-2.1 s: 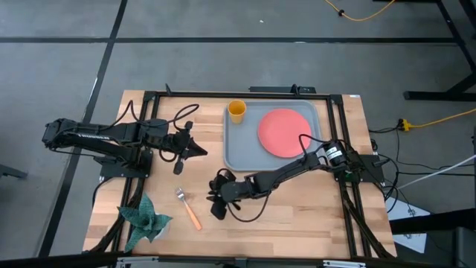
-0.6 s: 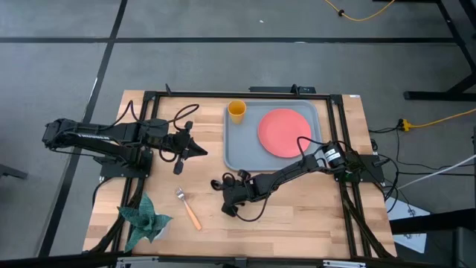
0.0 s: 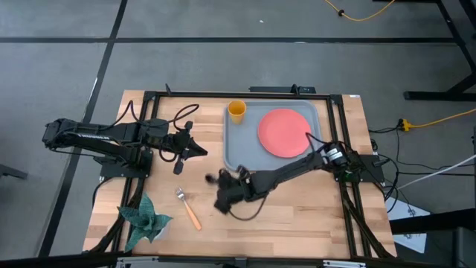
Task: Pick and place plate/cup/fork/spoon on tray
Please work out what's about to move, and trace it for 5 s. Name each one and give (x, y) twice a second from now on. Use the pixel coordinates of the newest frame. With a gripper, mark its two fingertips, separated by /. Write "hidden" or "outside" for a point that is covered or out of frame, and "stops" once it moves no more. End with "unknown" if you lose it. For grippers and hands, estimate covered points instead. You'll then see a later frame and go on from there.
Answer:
black spoon: (222, 188) (242, 150) (248, 144) stops
fork with orange handle: (189, 209) (189, 209) (189, 209) (189, 209) (189, 209) (189, 209) (189, 209) (189, 209) (190, 209) (196, 207) (203, 203)
robot's left gripper: (208, 153)/(207, 154) (208, 154)/(207, 154) (208, 153)/(207, 154) (208, 154)/(207, 154) (208, 153)/(207, 154) (207, 154)/(207, 154) (207, 155)/(207, 156) (189, 181)/(189, 181) (187, 199)/(187, 199) (183, 207)/(183, 207) (211, 196)/(211, 196)
robot's right gripper: (223, 187)/(223, 187) (245, 150)/(245, 150) (249, 144)/(250, 144) (249, 143)/(251, 143) (229, 171)/(231, 169) (207, 201)/(208, 199) (196, 213)/(196, 211) (242, 183)/(243, 181) (257, 186)/(260, 185) (260, 190)/(262, 189) (260, 192)/(262, 190)

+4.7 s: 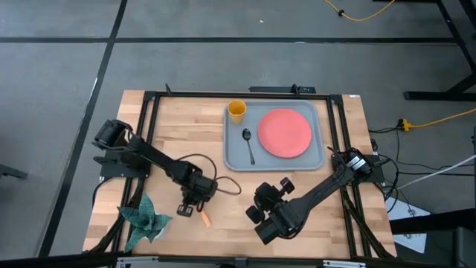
fork with orange handle: (199, 206) (207, 201) (215, 195) (221, 191) (222, 192) (222, 192) (222, 192) (222, 191) (222, 191) (222, 190) (225, 187)
robot's left gripper: (194, 205)/(194, 205) (211, 193)/(211, 193) (204, 179)/(204, 179) (208, 180)/(208, 181) (210, 187)/(210, 189) (211, 186)/(210, 190) (217, 186)/(216, 190) (212, 186)/(211, 189) (211, 184)/(210, 188) (213, 180)/(212, 184) (215, 180)/(214, 183)

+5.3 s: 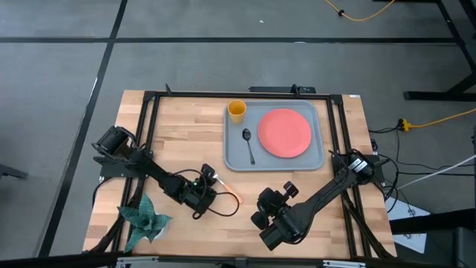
robot's left gripper: (215, 179)/(215, 179) (217, 182)/(217, 182) (213, 190)/(213, 191) (212, 196)/(211, 197) (214, 191)/(213, 192) (212, 196)/(211, 198) (209, 175)/(208, 179) (211, 166)/(210, 169) (210, 169)/(210, 172) stops

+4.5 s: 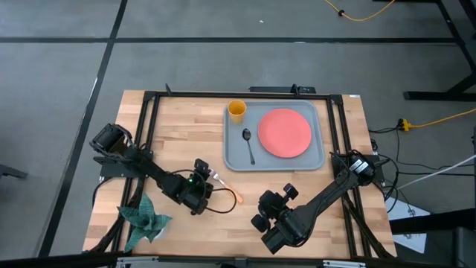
fork with orange handle: (226, 186) (226, 186) (226, 186) (226, 186) (226, 186) (229, 185) (226, 189) (219, 198) (214, 200) stops
robot's left gripper: (212, 171)/(211, 174) (212, 171)/(211, 174) (212, 175)/(211, 178) (214, 177)/(213, 181) (214, 175)/(213, 179) (217, 174)/(216, 177) (217, 176)/(217, 176) (210, 189)/(210, 189) (203, 190)/(203, 190) (205, 189)/(204, 190) (210, 186)/(208, 187)

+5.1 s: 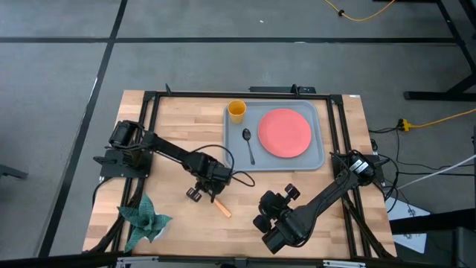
fork with orange handle: (215, 200) (215, 200) (215, 200) (215, 200) (220, 198) (225, 195) stops
robot's left gripper: (210, 186)/(208, 188) (212, 182)/(210, 183) (202, 196)/(201, 197) (209, 203)/(207, 205) (214, 197)/(212, 198) (222, 191)/(221, 192) (186, 186)/(185, 188) (188, 174)/(187, 175) (190, 160)/(189, 162) (187, 150)/(187, 152) (188, 150)/(188, 152)
robot's right gripper: (266, 199)/(268, 197) (266, 199)/(268, 197) (266, 199)/(268, 198) (266, 200)/(268, 198) (268, 203)/(270, 201) (267, 204)/(269, 202) (233, 197)/(235, 195) (215, 188)/(216, 187) (217, 191)/(219, 190) (219, 188)/(220, 187) (220, 185)/(221, 183)

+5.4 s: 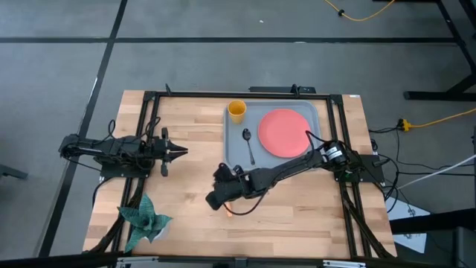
fork with orange handle: (226, 194) (226, 194) (226, 194) (226, 194) (226, 194) (225, 194) (225, 195) (225, 195) (225, 193) (229, 178) (233, 164)
robot's right gripper: (213, 186)/(215, 184) (203, 190)/(204, 189) (219, 192)/(222, 190) (223, 196)/(227, 193) (226, 197)/(229, 195) (225, 198)/(229, 196) (231, 198)/(234, 195) (230, 198)/(233, 196) (228, 199)/(231, 197) (229, 189)/(232, 187) (235, 166)/(238, 164)

